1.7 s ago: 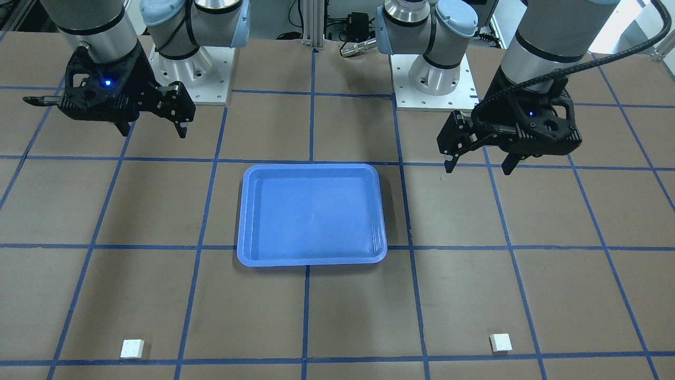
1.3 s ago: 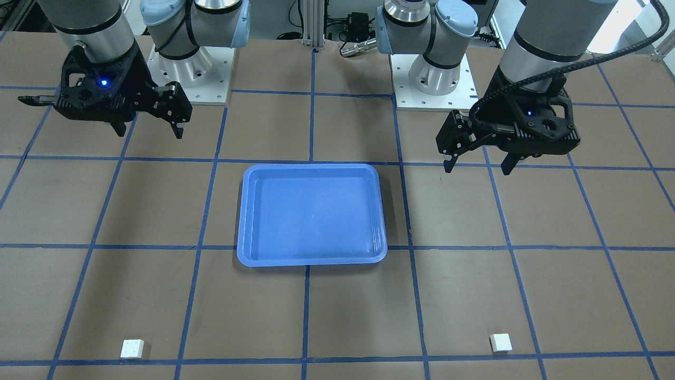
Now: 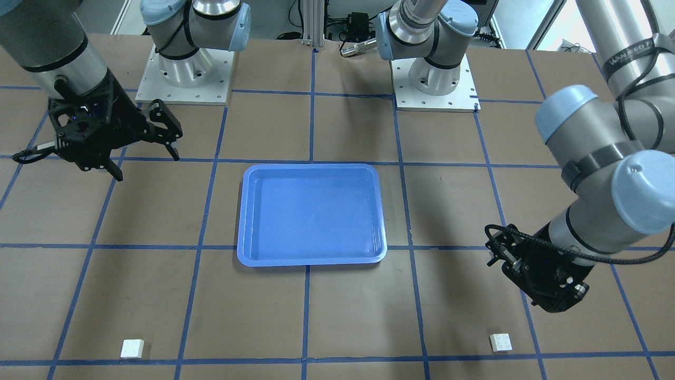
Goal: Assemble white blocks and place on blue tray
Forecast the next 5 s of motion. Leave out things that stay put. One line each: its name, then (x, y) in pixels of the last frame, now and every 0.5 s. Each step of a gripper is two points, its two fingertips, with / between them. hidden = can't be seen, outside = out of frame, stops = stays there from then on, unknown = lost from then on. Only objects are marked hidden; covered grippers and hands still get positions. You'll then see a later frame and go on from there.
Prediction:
white block: (501, 342) (501, 342) (501, 342) (501, 342) (501, 342) (500, 341) (499, 341) (472, 314) (444, 285) (382, 243) (334, 218)
robot's left gripper: (531, 299)/(491, 264) (539, 339)/(514, 295) (526, 365)/(513, 318) (509, 364)/(498, 319) (510, 356)/(499, 315) (506, 354)/(497, 319) (503, 348)/(499, 332) (494, 344)/(489, 327) (440, 286)/(437, 270) (370, 236)/(369, 221) (333, 224)/(333, 210)
robot's right gripper: (176, 158)/(124, 177) (152, 191)/(106, 224) (148, 232)/(111, 272) (137, 272)/(104, 317) (133, 296)/(108, 342) (128, 310)/(110, 356) (121, 326)/(106, 373) (125, 328)/(114, 374) (129, 329)/(120, 373) (132, 327)/(124, 367) (133, 335)/(128, 359)

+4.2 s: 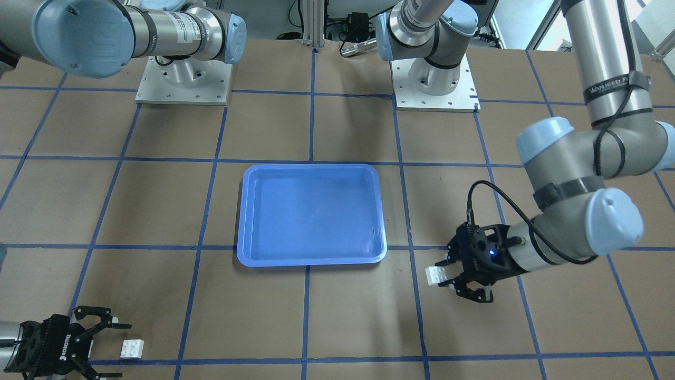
white block: (132, 348) (132, 348) (132, 347) (137, 337) (143, 327) (169, 297) (204, 258) (239, 219) (265, 204) (278, 201) (285, 201)
white block: (435, 275) (356, 227) (328, 216) stops
robot's left gripper: (417, 265)/(414, 249) (352, 228)/(352, 214) (330, 223)/(330, 209) (330, 217)/(330, 204) (329, 215)/(330, 203) (328, 216)/(329, 203) (330, 225)/(331, 195) (335, 230)/(337, 201) (339, 220)/(340, 215) (340, 214)/(340, 214) (336, 213)/(336, 212)
robot's right gripper: (131, 327)/(121, 371) (133, 328)/(125, 365) (133, 338)/(129, 357) (128, 340)/(124, 358) (135, 328)/(131, 348) (170, 278)/(166, 297) (203, 232)/(200, 248) (239, 208)/(238, 222) (266, 197)/(266, 209) (281, 192)/(281, 203) (286, 196)/(285, 208)

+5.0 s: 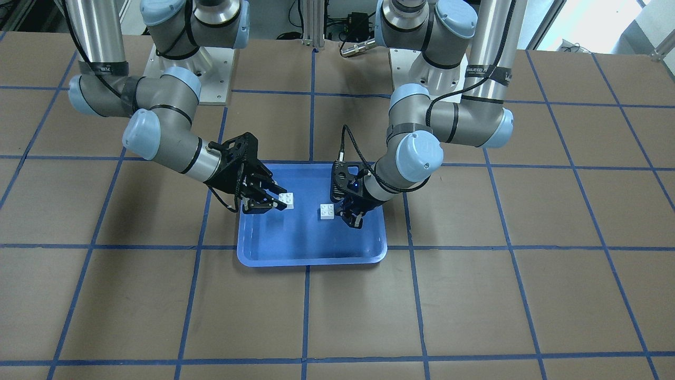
white block: (286, 201) (293, 205) (300, 209) (307, 213) stops
robot's right gripper: (286, 197)/(285, 210) (295, 207)/(294, 219) (300, 207)/(299, 219) (306, 206)/(306, 218) (310, 204)/(309, 216) stops

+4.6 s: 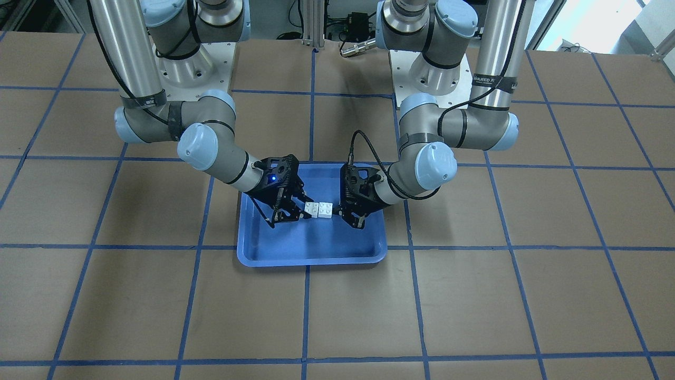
robot's right gripper: (311, 203)/(309, 216) (311, 199)/(309, 214) (309, 199)/(306, 215) (307, 196)/(302, 213) (297, 204)/(286, 222) (271, 209)/(252, 223) (239, 191)/(215, 201) (205, 179)/(179, 186) (183, 157)/(153, 157) (181, 143)/(135, 139) (178, 122)/(130, 115)

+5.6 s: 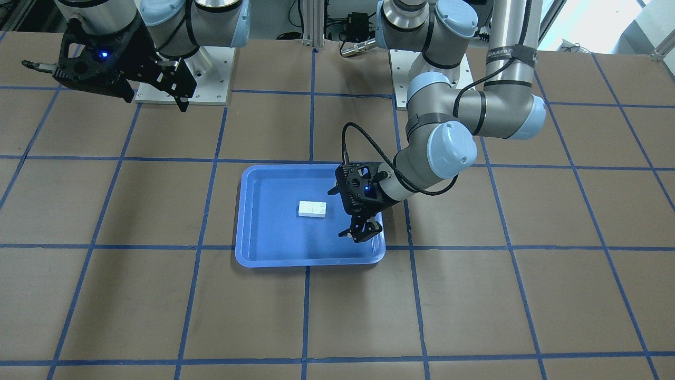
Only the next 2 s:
robot's left gripper: (339, 233)/(329, 195) (367, 224)/(343, 182) (413, 193)/(369, 161) (459, 151)/(409, 138) (485, 136)/(433, 135)

